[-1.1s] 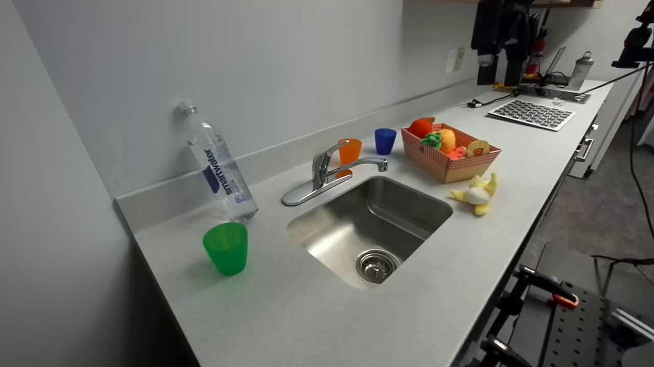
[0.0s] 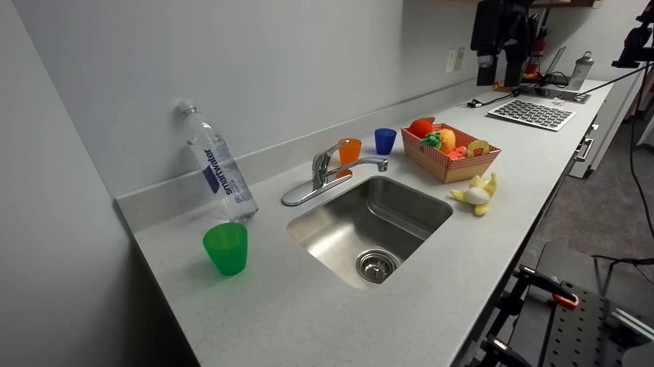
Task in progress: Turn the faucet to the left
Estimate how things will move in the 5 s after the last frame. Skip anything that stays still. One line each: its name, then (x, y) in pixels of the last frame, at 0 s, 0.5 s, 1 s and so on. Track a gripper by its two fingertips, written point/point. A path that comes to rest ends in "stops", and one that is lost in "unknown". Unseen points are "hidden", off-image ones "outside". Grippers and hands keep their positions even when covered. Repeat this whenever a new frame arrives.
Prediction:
chrome faucet spout: (350, 169) (350, 169) (350, 169) (350, 169) (350, 169) (350, 169) (350, 169) (345, 171) (340, 173) stops
gripper: (512, 86)/(488, 86) (512, 86)/(488, 86) (494, 91)/(468, 93) (460, 114)/(432, 118) (436, 135)/(410, 143) (418, 148)/(394, 159) (403, 146)/(391, 152) (381, 170)/(380, 170) (371, 173)/(370, 173) (359, 174)/(358, 174) (354, 168)/(354, 168)

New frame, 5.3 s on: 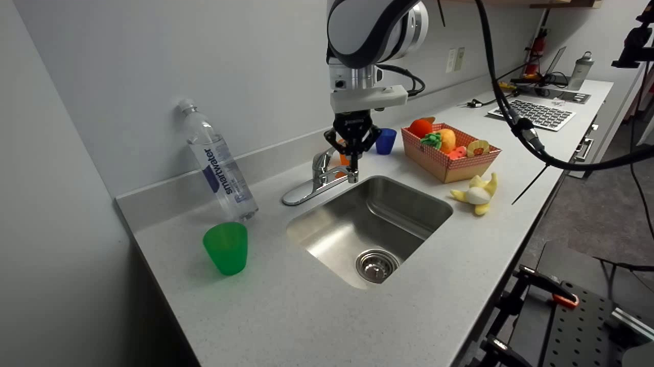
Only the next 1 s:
gripper: (354, 168)/(354, 168) (368, 165)/(368, 165) (358, 177)/(358, 177)

